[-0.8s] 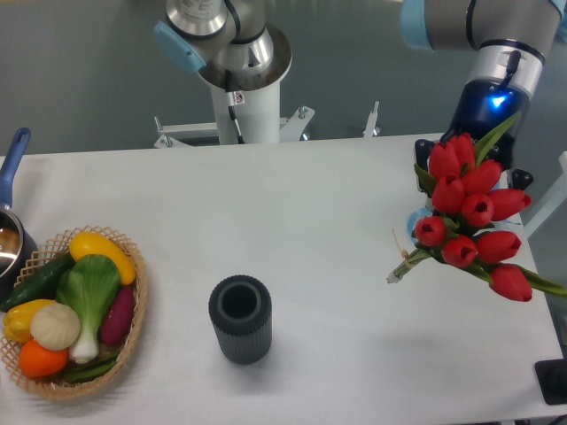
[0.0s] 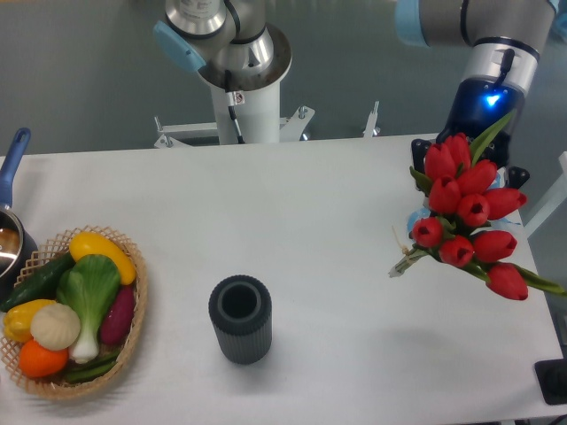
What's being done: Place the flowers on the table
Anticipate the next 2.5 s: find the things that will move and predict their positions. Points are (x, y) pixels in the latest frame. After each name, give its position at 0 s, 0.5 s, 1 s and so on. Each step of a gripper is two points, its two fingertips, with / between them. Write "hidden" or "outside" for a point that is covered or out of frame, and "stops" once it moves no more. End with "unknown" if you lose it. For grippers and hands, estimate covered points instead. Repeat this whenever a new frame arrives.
red tulip bouquet: (466, 224) (452, 230) (412, 259) (389, 283) (386, 294) (383, 304)
gripper: (456, 239)/(426, 229) (465, 236)/(436, 231) (425, 249)/(401, 242) (403, 280)/(387, 269) (397, 303)/(378, 288) (423, 289)/(380, 262)

